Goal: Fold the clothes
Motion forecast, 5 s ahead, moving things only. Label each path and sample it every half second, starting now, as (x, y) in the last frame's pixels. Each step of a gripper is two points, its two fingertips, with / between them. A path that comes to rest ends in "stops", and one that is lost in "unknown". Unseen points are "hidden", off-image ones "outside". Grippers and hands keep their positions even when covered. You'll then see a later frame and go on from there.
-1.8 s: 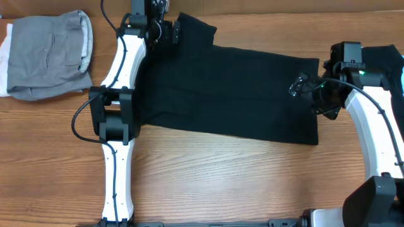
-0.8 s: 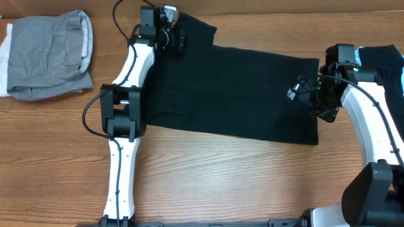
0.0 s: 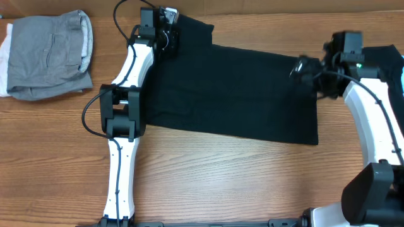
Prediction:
black t-shirt: (223, 88) (223, 88) (223, 88) (223, 88) (224, 89) (224, 90) (223, 103) (220, 110) stops
robot's left gripper: (176, 36)/(176, 36) (177, 39)/(177, 39) (177, 41)/(177, 41) (177, 41)/(178, 41) (176, 46)/(176, 46) (162, 42)/(162, 42) (148, 74)/(148, 74) (149, 96)/(149, 96) (147, 104)/(150, 104) (142, 111)/(151, 110) (130, 89)/(157, 89)
robot's right gripper: (293, 69)/(320, 82) (303, 58)/(330, 68) (301, 60)/(326, 68) (304, 62)/(317, 66) (313, 66)/(313, 66) (323, 66)/(323, 66) (321, 81)/(321, 81) (314, 102)/(315, 102) (313, 115)/(315, 116) (303, 112)/(332, 123) (309, 106)/(332, 121)

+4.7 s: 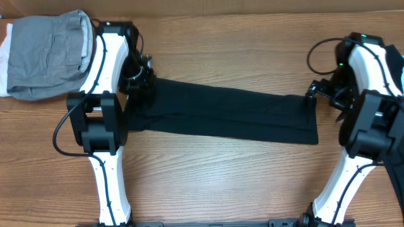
black t-shirt: (216, 112) (221, 112) (225, 113) (230, 113) (218, 111) (211, 110) (208, 110) stops
robot's left gripper: (136, 95)/(153, 95) (130, 88)/(157, 88) stops
robot's right gripper: (310, 107)/(337, 121) (304, 109)/(325, 124) (298, 120)/(301, 123) (322, 120)/(322, 120) (281, 106)/(282, 106) (254, 111)/(254, 111) (242, 107)/(243, 107) (221, 106)/(238, 113) (231, 97)/(254, 107) (223, 122)/(226, 123) (216, 119)/(235, 127)

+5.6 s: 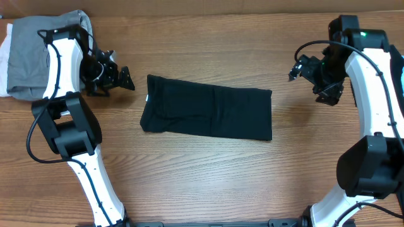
black t-shirt: (206, 110) (206, 110) (207, 110) (201, 108) (195, 106) (192, 104) (200, 105) (205, 107) (209, 109) (212, 111) (212, 108)
robot's left gripper: (112, 96)/(135, 89) (139, 102)/(158, 96) (161, 103)/(165, 101) (141, 93)/(141, 93) (145, 78)/(145, 78) (181, 82)/(181, 82) (190, 77)/(190, 77) (206, 83)/(206, 83) (219, 89)/(219, 89) (220, 103)/(233, 106) (207, 80)/(218, 82)
robot's right gripper: (290, 81)/(316, 100) (291, 82)/(318, 101) (291, 83)/(318, 101) (291, 85)/(318, 103) (291, 84)/(318, 102) (286, 86)/(312, 104) (266, 91)/(292, 106) (242, 117)/(249, 121) (235, 122)/(241, 126) (240, 123)/(246, 127) (279, 99)/(287, 106)

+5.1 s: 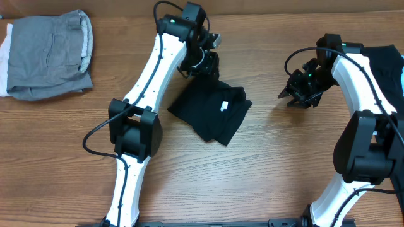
black t-shirt: (211, 107) (211, 107) (211, 107) (211, 107) (211, 107) (212, 107) (213, 105) (183, 82) (126, 52) (95, 49) (71, 36)
robot's left gripper: (207, 75)/(218, 76) (236, 98)/(245, 101) (252, 112)/(260, 115) (182, 49)/(208, 55) (172, 83)/(189, 81) (192, 92)/(206, 92) (203, 90)/(203, 90) (162, 70)/(163, 70) (109, 44)/(110, 44) (71, 40)/(72, 39) (52, 29)/(53, 28)
robot's right gripper: (279, 98)/(288, 105) (278, 97)/(288, 105) (278, 97)/(288, 105) (273, 92)/(295, 108) (285, 95)/(311, 109) stops

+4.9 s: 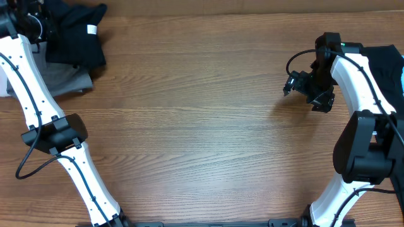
black t-shirt: (73, 36) (64, 36) (55, 39) (47, 43) (39, 47) stops
robot's left gripper: (55, 29)/(56, 28) (46, 33)/(47, 33) (27, 39)/(28, 39) (13, 53)/(15, 52) outside/(21, 46) (23, 36)/(48, 26) (45, 47)/(66, 37) outside (53, 4)/outside stops
robot's right gripper: (286, 95)/(312, 109) (286, 96)/(312, 109) (286, 96)/(312, 109) (286, 96)/(312, 109) (286, 95)/(312, 109) (286, 96)/(312, 109) (286, 95)/(312, 109) (284, 86)/(310, 100) (281, 81)/(305, 98) (309, 94)/(341, 109) (302, 84)/(335, 92)

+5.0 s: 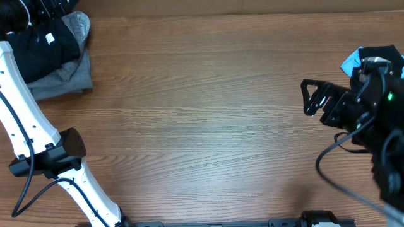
robot's left gripper: (54, 5)/outside (54, 5)/outside (54, 5)/outside (54, 5)/outside (54, 5)/outside (58, 19)/(82, 4) (119, 39)/(151, 40) (113, 94)/(147, 100) (100, 125)/(136, 127) (96, 134)/(132, 134) (96, 134)/(132, 134)
robot's right gripper: (302, 84)/(335, 92) (289, 117)/(320, 112) (289, 126)/(319, 120) (286, 129)/(315, 127) stops

